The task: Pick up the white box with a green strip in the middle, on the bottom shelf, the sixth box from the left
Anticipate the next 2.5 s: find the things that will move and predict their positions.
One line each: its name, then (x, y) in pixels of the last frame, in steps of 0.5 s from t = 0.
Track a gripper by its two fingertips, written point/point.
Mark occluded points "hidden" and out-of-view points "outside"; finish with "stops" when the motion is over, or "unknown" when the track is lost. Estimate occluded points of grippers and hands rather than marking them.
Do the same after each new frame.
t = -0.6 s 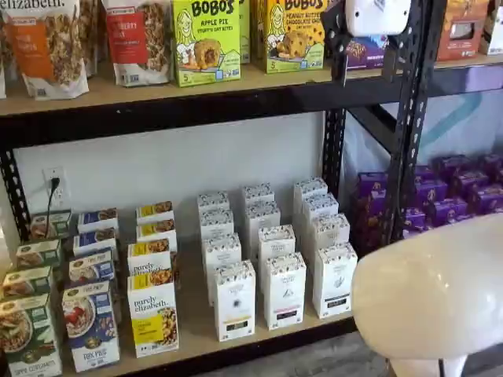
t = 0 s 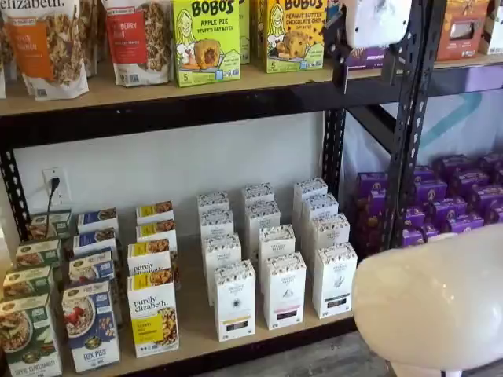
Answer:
white gripper with black fingers: (344, 93)/(391, 86) (336, 134)/(386, 130) (337, 192)/(382, 186) (339, 229)/(377, 223) (331, 245)/(367, 241) (324, 252)/(358, 248)

